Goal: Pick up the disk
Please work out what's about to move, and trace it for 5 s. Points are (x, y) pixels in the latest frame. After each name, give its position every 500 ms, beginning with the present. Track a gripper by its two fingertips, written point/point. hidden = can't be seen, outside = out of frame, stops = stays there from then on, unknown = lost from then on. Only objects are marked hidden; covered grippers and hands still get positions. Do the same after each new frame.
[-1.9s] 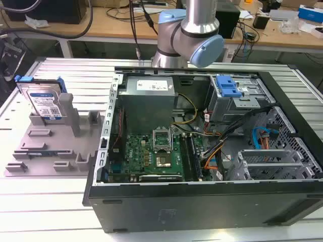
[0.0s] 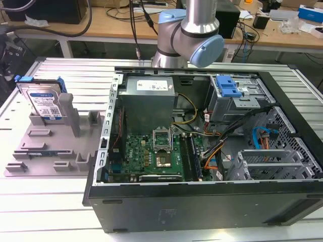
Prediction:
robot gripper: (11, 89)/(17, 84) (12, 89)/(18, 84) (13, 89)/(19, 84) (14, 89)/(20, 84) (16, 89)/(21, 84) (19, 92)/(23, 85) (21, 93)/(24, 86) (21, 93)/(23, 86) (20, 93)/(22, 86) (20, 93)/(21, 85) (19, 92)/(20, 85)

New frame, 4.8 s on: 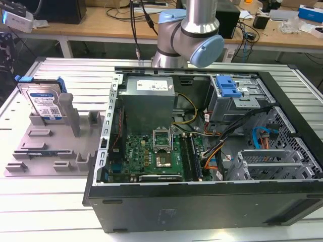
robot gripper: (19, 92)/(20, 85) (19, 92)/(20, 84) (19, 92)/(20, 84) (17, 92)/(20, 83) (16, 92)/(20, 83) (15, 91)/(20, 82) (15, 88)/(21, 79) (16, 85)/(22, 76) (16, 82)/(23, 73) (17, 82)/(25, 73) (19, 83)/(27, 74)

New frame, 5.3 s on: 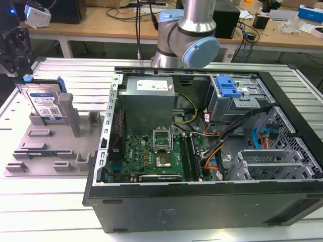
robot gripper: (21, 84)/(29, 74) (22, 85)/(29, 76) (23, 87)/(30, 77) (24, 88)/(31, 79) (25, 89)/(31, 80) (25, 90)/(32, 81) (26, 91)/(32, 82) (27, 92)/(33, 83) stops

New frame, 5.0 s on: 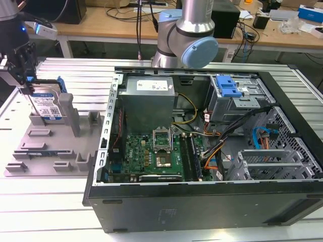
hard disk in blue caddy: (44, 100) (44, 100) (44, 100) (44, 100) (44, 100) (44, 99) (44, 99) (44, 99) (43, 97) (40, 90) (36, 79)
robot gripper: (28, 94)/(34, 85) (28, 94)/(34, 85) (28, 95)/(34, 86) (28, 95)/(34, 87) (29, 95)/(34, 87) (29, 94)/(33, 88) (30, 94)/(33, 89) (30, 94)/(32, 89) (28, 91)/(31, 86) (24, 83)/(27, 78) (17, 70)/(20, 65)

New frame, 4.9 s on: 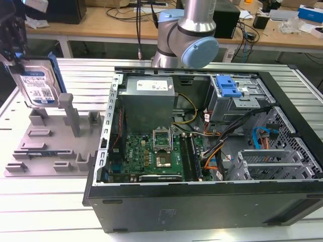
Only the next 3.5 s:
hard disk in blue caddy: (36, 82) (32, 71) (28, 60) (25, 49) (22, 41) (21, 40) stops
robot gripper: (18, 72)/(21, 67) (12, 60)/(15, 55) (6, 47)/(9, 42) (3, 34)/(4, 29) (0, 23)/(0, 18) outside outside outside

